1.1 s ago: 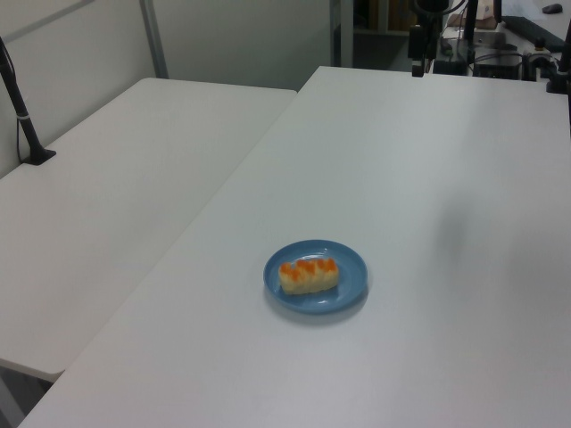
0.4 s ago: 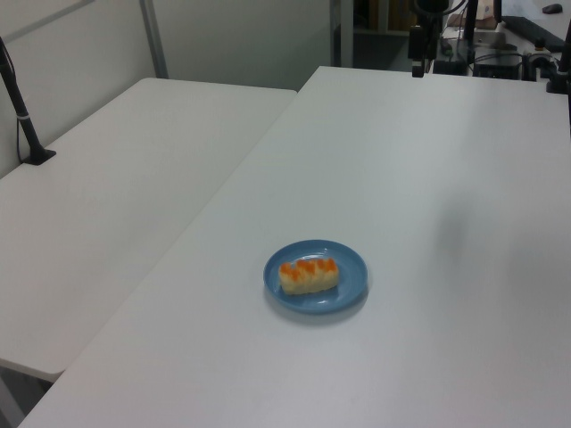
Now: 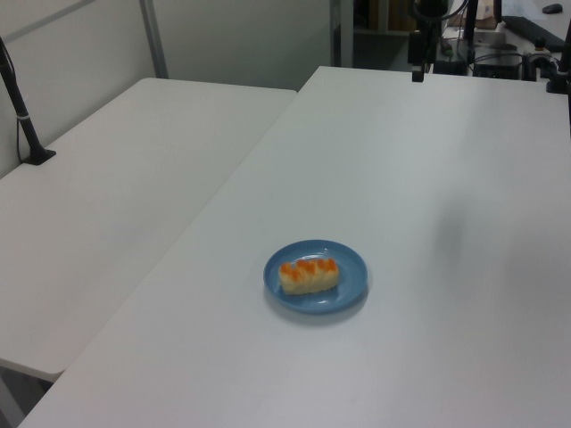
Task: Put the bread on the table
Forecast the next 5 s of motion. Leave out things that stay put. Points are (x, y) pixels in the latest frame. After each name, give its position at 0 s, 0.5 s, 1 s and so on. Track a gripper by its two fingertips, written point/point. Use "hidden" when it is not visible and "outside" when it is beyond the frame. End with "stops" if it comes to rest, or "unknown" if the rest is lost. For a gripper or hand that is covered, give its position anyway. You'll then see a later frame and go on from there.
yellow bread with orange top: (309, 276) (309, 276) (309, 276) (309, 276) (309, 276) (304, 257) (303, 218) (322, 189) (333, 193) stops
gripper: (430, 65)/(418, 83) (399, 110)/(391, 131) (361, 189)/(353, 215) (327, 240)/(321, 269) (313, 256)/(307, 284) (307, 275)/(305, 289) (304, 214)/(299, 225) (335, 186)/(327, 196) (338, 177)/(323, 199) (370, 116)/(357, 138) (415, 65)/(400, 85)

